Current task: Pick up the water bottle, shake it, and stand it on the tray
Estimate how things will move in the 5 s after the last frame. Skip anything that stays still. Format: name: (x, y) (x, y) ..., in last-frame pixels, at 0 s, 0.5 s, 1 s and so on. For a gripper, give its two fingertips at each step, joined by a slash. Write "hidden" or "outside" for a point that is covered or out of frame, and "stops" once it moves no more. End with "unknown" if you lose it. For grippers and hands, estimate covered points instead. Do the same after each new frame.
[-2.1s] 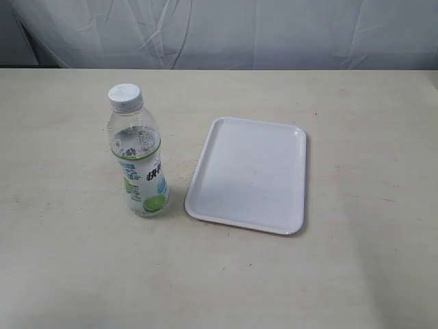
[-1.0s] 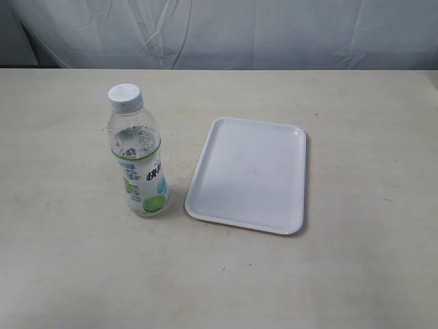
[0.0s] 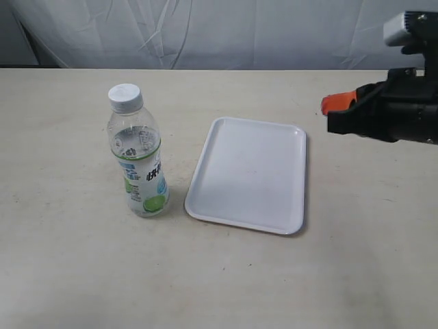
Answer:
clear water bottle with white cap: (139, 152) (139, 152) (139, 152) (139, 152) (139, 152) (139, 152) (139, 152) (139, 149) (140, 119) (233, 95) (308, 121)
robot's right gripper: (323, 108)/(323, 108) (251, 155)/(251, 155) (193, 175)/(215, 157) (168, 186)/(210, 165) (139, 183)/(192, 154) (127, 187)/(177, 153) (117, 165)/(170, 135) (119, 165)/(154, 144) (115, 150)/(153, 129) (249, 91)/(300, 77) (290, 142)/(337, 111)

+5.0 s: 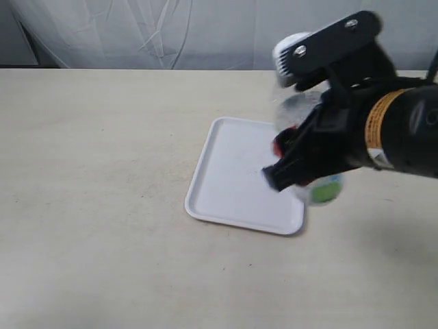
clear water bottle with white cap: (308, 121) (344, 88) (365, 125) (322, 124) (280, 98) (290, 96) (294, 108) (271, 110) (262, 110) (260, 115) (259, 121)
robot's right gripper: (290, 142)/(337, 111) (311, 105)/(369, 82) (330, 149)/(386, 129) (307, 183)/(359, 163) (347, 91)/(408, 80) (267, 128)/(311, 109) (225, 125)/(269, 106) (245, 119)/(289, 107) (241, 117)/(280, 112) (232, 142)/(267, 128) (225, 141)/(277, 122)

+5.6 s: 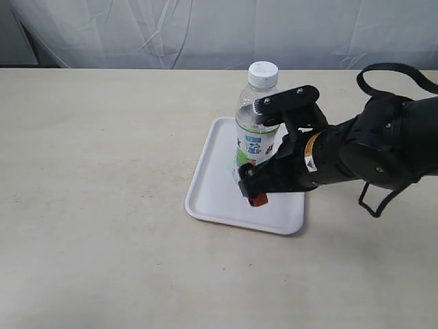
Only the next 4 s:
robot's right gripper: (248, 190)/(303, 163) (313, 231)/(338, 215) (385, 271)/(386, 270) (363, 153)/(364, 153) outside outside stops

